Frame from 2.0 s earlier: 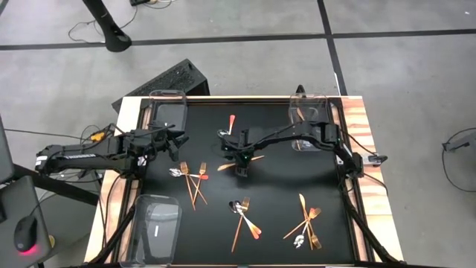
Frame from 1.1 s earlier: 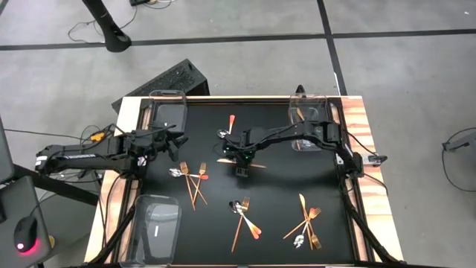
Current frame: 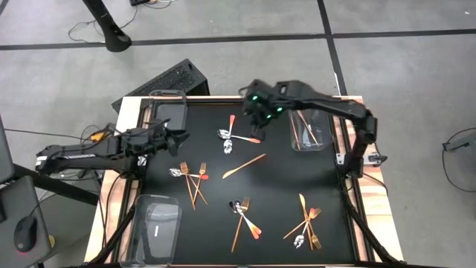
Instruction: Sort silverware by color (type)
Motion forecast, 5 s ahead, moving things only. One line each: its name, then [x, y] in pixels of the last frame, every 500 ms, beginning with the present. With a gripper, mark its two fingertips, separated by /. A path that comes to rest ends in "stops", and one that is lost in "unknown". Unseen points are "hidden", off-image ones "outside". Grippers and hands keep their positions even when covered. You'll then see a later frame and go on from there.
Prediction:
copper knife: [243, 166] [243, 167] [243, 167] [243, 167] [241, 163] [239, 158] [239, 146] [241, 129] [243, 126] hidden hidden
robot's left gripper: [187, 131]/[190, 134] [207, 131]/[211, 134] [239, 150]/[242, 155] [244, 160]/[248, 167] [240, 168]/[242, 172] [242, 170]/[242, 170] [238, 148]/[238, 148] [236, 130]/[236, 130] [239, 132]/[239, 132] [236, 128]/[238, 131] [231, 130]/[236, 134]
robot's right gripper: [250, 124]/[250, 124] [283, 125]/[284, 124] [287, 131]/[288, 130] [295, 137]/[296, 136] [296, 142]/[297, 140] [296, 145]/[297, 143] [291, 140]/[292, 139] [255, 129]/[259, 128] [237, 126]/[239, 126] [246, 122]/[246, 122] [302, 114]/[303, 114]

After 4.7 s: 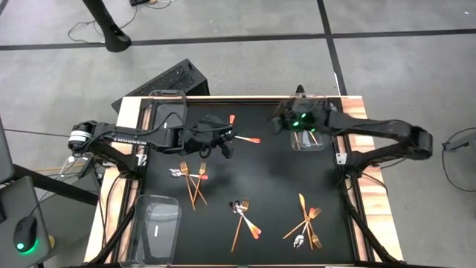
robot's left gripper: [232, 128]/[237, 133] [231, 128]/[236, 132] [230, 136]/[235, 140] [229, 136]/[235, 140] [230, 141]/[235, 145] [235, 155]/[239, 161] [225, 191]/[226, 200] [220, 191]/[221, 200] [219, 187]/[221, 196] [219, 186]/[222, 195] [221, 181]/[224, 190]
robot's right gripper: [267, 117]/[268, 117] [307, 116]/[308, 116] [308, 102]/[309, 102] [313, 121]/[319, 119] [304, 114]/[314, 110] [276, 152]/[285, 147] [276, 205]/[286, 203] [297, 223]/[309, 217] [287, 229]/[296, 221] [316, 236]/[324, 229] [295, 226]/[302, 223]

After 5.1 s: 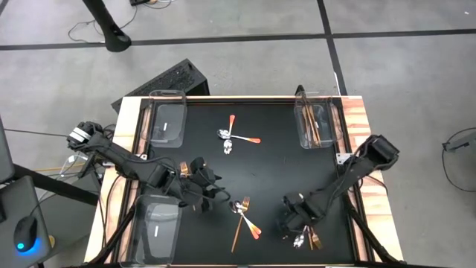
copper knife: [306, 219] [306, 219] [306, 219] [306, 220] [306, 220] [306, 220] [306, 220] [298, 214] [285, 207] [281, 209] [282, 212]
copper fork: [312, 230] [312, 231] [312, 232] [313, 232] [313, 231] [314, 231] [316, 230] [322, 229] [327, 229] stops
robot's left gripper: [222, 180]/[224, 188] [221, 180]/[224, 189] [222, 176]/[225, 185] [222, 177]/[225, 186] [222, 177]/[224, 186] [221, 176]/[225, 185] [222, 175]/[225, 183] [222, 174]/[225, 183] [226, 173]/[229, 181] [230, 168]/[233, 176] [232, 179]/[234, 187]
robot's right gripper: [290, 222]/[297, 219] [314, 224]/[319, 221] [303, 218]/[308, 215] [292, 230]/[298, 228] [294, 229]/[299, 226] [297, 224]/[302, 221] [302, 219]/[307, 216] [301, 215]/[302, 215] [284, 190]/[284, 190] [281, 204]/[285, 201] [288, 210]/[290, 206]

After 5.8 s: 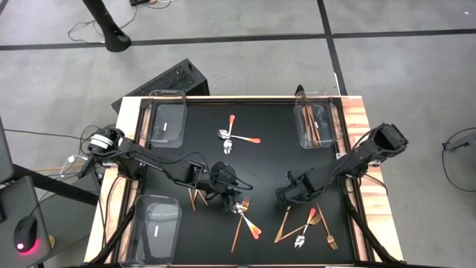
silver spoon with orange handle: [305, 229] [309, 230] [313, 231] stops
copper fork: [302, 226] [305, 227] [309, 227] stops
robot's left gripper: [238, 186]/[241, 194] [237, 187]/[239, 195] [239, 187]/[241, 195] [248, 179]/[250, 186] [260, 157]/[261, 162] [259, 121]/[260, 126] [240, 95]/[243, 100] [227, 104]/[227, 110] [227, 132]/[228, 138] [232, 146]/[233, 153] [230, 156]/[231, 163]
robot's right gripper: [291, 196]/[296, 195] [288, 200]/[292, 199] [285, 191]/[285, 191] [275, 168]/[275, 168] [269, 162]/[271, 161] [271, 156]/[272, 154] [263, 138]/[265, 137] [265, 157]/[269, 156] [267, 203]/[272, 202] [286, 206]/[292, 206] [280, 198]/[286, 198]

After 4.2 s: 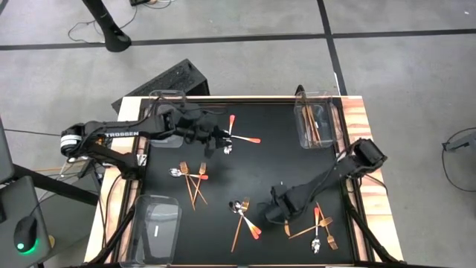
copper knife: [285, 210] [285, 210] [287, 211] [287, 211] [285, 211] [283, 211] [283, 211] [283, 211] [285, 209] [283, 201] [275, 190]
robot's left gripper: [231, 137]/[232, 143] [231, 152]/[232, 159] [228, 157]/[229, 165] [228, 146]/[229, 154] [230, 131]/[230, 139] [252, 170]/[248, 178] [276, 188]/[271, 195] [282, 192]/[277, 199] [271, 193]/[269, 195] [267, 190]/[267, 190] [257, 178]/[257, 178]
robot's right gripper: [273, 212]/[278, 211] [282, 202]/[287, 201] [281, 202]/[286, 201] [283, 199]/[284, 198] [283, 176]/[283, 176] [285, 203]/[290, 202] [300, 226]/[305, 225] [301, 230]/[306, 229] [302, 226]/[307, 225] [297, 221]/[302, 220] [286, 202]/[290, 200]

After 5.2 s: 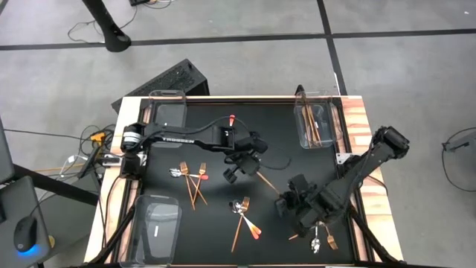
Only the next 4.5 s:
copper knife: [271, 186] [265, 192] [264, 193] [267, 186] [273, 174] [279, 162] [297, 139] [313, 122] [317, 123] [317, 124]
robot's left gripper: [256, 173]/[256, 173] [252, 178]/[252, 178] [250, 178]/[250, 178] [249, 178]/[249, 178] [249, 176]/[249, 176] [251, 155]/[248, 159] [238, 119]/[237, 125] [233, 117]/[232, 123] [223, 103]/[226, 108] [219, 118]/[224, 122]
robot's right gripper: [278, 194]/[284, 192] [260, 199]/[265, 194] [262, 191]/[266, 188] [259, 195]/[266, 189] [260, 196]/[261, 195] [264, 177]/[265, 177] [303, 128]/[304, 127] [317, 109]/[318, 109] [321, 119]/[327, 117] [304, 108]/[314, 104]

